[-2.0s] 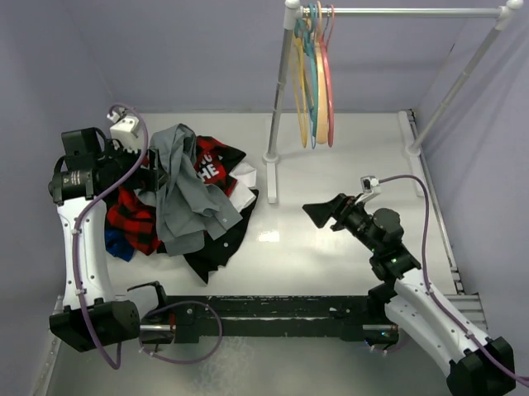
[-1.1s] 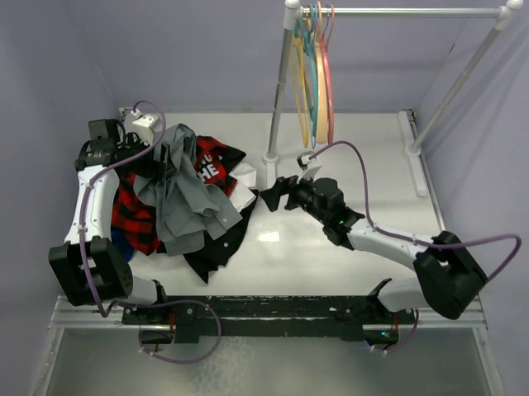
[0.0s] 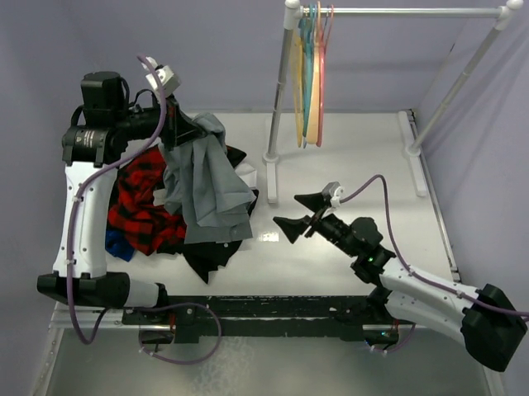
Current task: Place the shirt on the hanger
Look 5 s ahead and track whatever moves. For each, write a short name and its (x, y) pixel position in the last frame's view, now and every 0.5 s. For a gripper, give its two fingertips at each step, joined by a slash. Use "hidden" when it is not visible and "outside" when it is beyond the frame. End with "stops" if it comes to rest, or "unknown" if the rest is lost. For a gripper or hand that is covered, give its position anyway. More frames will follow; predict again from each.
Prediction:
grey shirt: (206, 182) (211, 155) (208, 163) (204, 173) (200, 183) (199, 186) (199, 187) (208, 185) (225, 195) (220, 205) (221, 208)
robot's left gripper: (206, 130)/(206, 130) (202, 103)/(203, 103) (199, 109)/(200, 110) (191, 133)/(191, 134) (191, 133)/(191, 134) (192, 135)/(193, 136) (194, 134)/(194, 135) (198, 142)/(198, 143) (201, 162)/(202, 165) (150, 150)/(161, 169) (199, 129)/(204, 165)
robot's right gripper: (274, 217)/(293, 197) (258, 205)/(279, 182) (260, 208)/(283, 192) (246, 194)/(266, 177) (246, 208)/(265, 189) (240, 199)/(261, 180) (236, 194)/(244, 185) (260, 184)/(260, 183) (278, 175)/(279, 175) (282, 200)/(282, 200) (282, 219)/(282, 218)

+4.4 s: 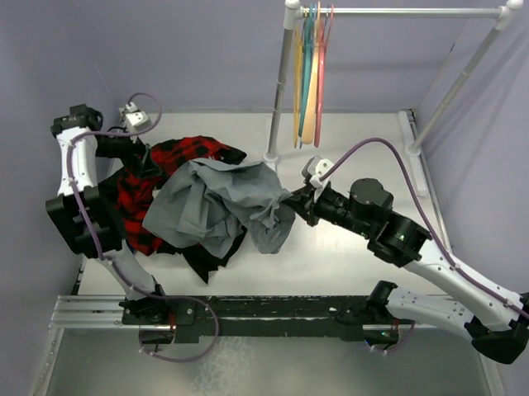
grey shirt: (220, 205) (220, 207) (221, 210) (222, 212) (224, 206) (234, 178) (240, 209) (244, 232) (241, 225) (239, 221) (239, 221)
robot's left gripper: (154, 153)/(165, 171) (194, 132)/(200, 168) (223, 143)/(223, 173) (236, 173)/(235, 177) (221, 150)/(221, 150) (177, 111)/(177, 111) (160, 94)/(160, 94) (192, 199)/(192, 199) (194, 154)/(194, 154) (209, 129)/(220, 154) (233, 151)/(243, 184)
robot's right gripper: (282, 197)/(282, 197) (282, 219)/(282, 218) (285, 218)/(285, 218) (289, 215)/(289, 214) (296, 203)/(296, 203) (303, 122)/(303, 121) (283, 136)/(284, 136) (259, 252)/(259, 252) (258, 206)/(259, 205) (265, 198)/(265, 198) (270, 199)/(279, 195)

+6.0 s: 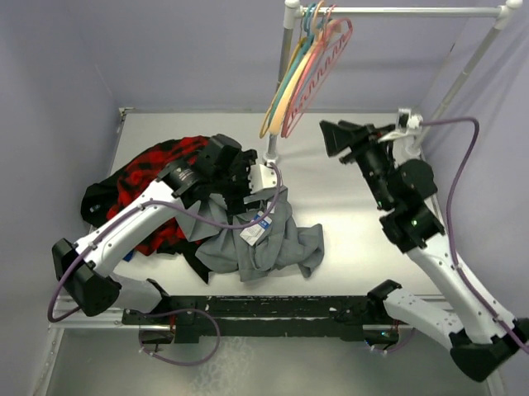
thin pink wire hanger: (317, 75) (319, 76) (320, 77) (330, 75) (350, 74) (366, 126) (360, 188) (351, 230) (342, 246) (332, 244) (323, 233)
robot's left gripper: (247, 173)/(251, 205) (232, 169)/(240, 202) (231, 173)/(238, 206) (231, 173)/(239, 205) (232, 175)/(239, 207) (252, 185)/(253, 216) (268, 197)/(261, 222) (262, 197)/(258, 209) (256, 190)/(256, 190) (262, 180)/(262, 180) (262, 175)/(262, 175)
robot's right gripper: (324, 121)/(340, 121) (313, 93)/(324, 96) (315, 83)/(326, 87) (327, 71)/(328, 71) (340, 65)/(341, 65) (358, 118)/(358, 118) (369, 186)/(370, 186) (347, 235)/(348, 235) (347, 263)/(348, 263) (333, 253)/(334, 253) (325, 233)/(325, 233)

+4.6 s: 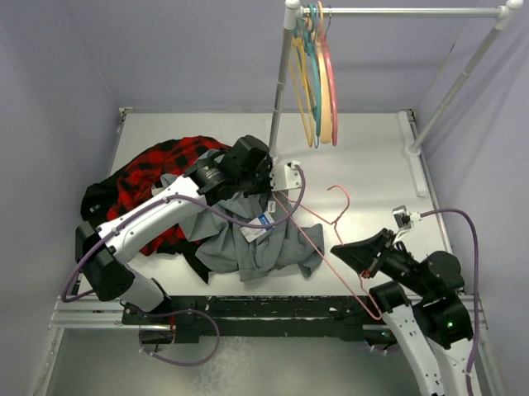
thin pink wire hanger: (330, 243) (322, 230) (317, 220) (310, 213) (296, 215) (291, 213) (285, 211) (280, 210) (277, 211) (274, 212) (272, 209)
robot's left gripper: (262, 179)/(262, 179) (262, 174)/(262, 174) (265, 173)/(265, 173) (272, 181)/(272, 181) (270, 194)/(270, 194) (264, 205)/(264, 206) (266, 208)/(266, 208) (253, 154)/(255, 190) (253, 154)/(244, 186) (262, 156)/(250, 181) (266, 166)/(252, 188)
robot's right gripper: (332, 246)/(332, 246) (324, 228)/(324, 228) (317, 219)/(317, 219) (308, 211)/(308, 211) (292, 213)/(292, 213) (289, 206)/(289, 206) (278, 199)/(278, 199) (277, 200)/(278, 200) (274, 208)/(274, 208) (271, 208)/(271, 208) (268, 205)/(268, 205)

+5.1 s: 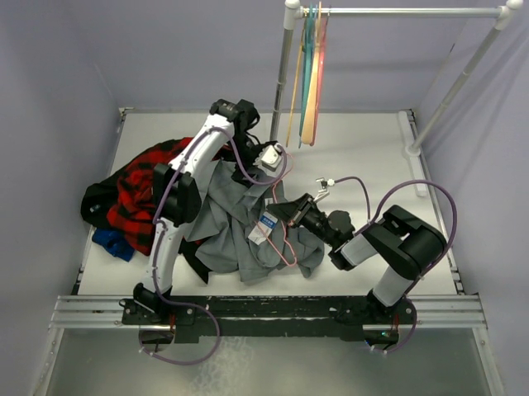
grey shirt: (241, 219) (237, 218) (234, 217) (233, 216) (233, 215) (234, 212) (233, 209) (233, 207) (234, 206) (238, 212) (239, 214)
thin pink wire hanger: (272, 209) (272, 206) (269, 200) (261, 185) (253, 169) (251, 154) (249, 147) (248, 144) (249, 144) (247, 167) (242, 179)
robot's left gripper: (269, 168)/(255, 190) (255, 184)/(255, 185) (249, 178)/(248, 178) (225, 179)/(225, 179) (226, 160)/(226, 160) (228, 150)/(228, 151) (224, 143)/(224, 143) (224, 143)/(224, 143) (226, 142)/(226, 142) (223, 160)/(224, 160) (212, 163)/(212, 164)
robot's right gripper: (268, 205)/(268, 205) (270, 203)/(270, 203) (272, 203)/(275, 201) (316, 206)/(322, 192) (302, 230)/(310, 224) (300, 220)/(308, 215) (304, 220)/(317, 210) (294, 211)/(306, 201) (294, 205)/(303, 196) (313, 188)/(314, 188) (317, 186)/(317, 186)

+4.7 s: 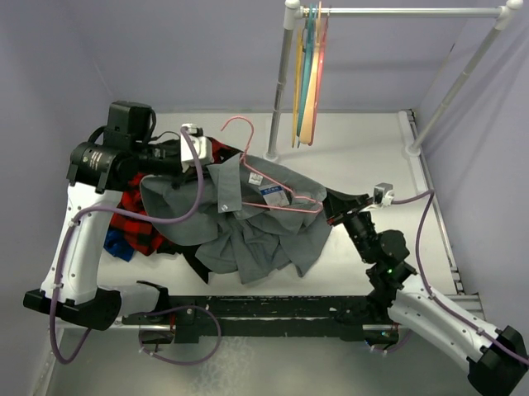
thin pink wire hanger: (246, 181) (240, 178) (234, 175) (243, 168) (256, 167) (259, 173) (259, 179) (260, 187) (260, 195) stops
robot's left gripper: (219, 172)/(219, 173) (212, 160)/(212, 160) (204, 163)/(204, 163) (216, 160)/(216, 161) (235, 166)/(235, 167) (230, 150)/(231, 151) (238, 172)/(239, 173) (237, 177)/(237, 178) (237, 184)/(237, 185) (238, 184)/(238, 184) (241, 184)/(241, 184)
robot's right gripper: (320, 187)/(320, 187) (315, 186)/(315, 186) (320, 183)/(320, 183) (300, 173)/(301, 173) (291, 165)/(291, 165) (283, 172)/(283, 172) (274, 186)/(295, 169) (303, 201)/(327, 171) (298, 210)/(306, 180) (295, 204)/(297, 194) (287, 196)/(288, 193)

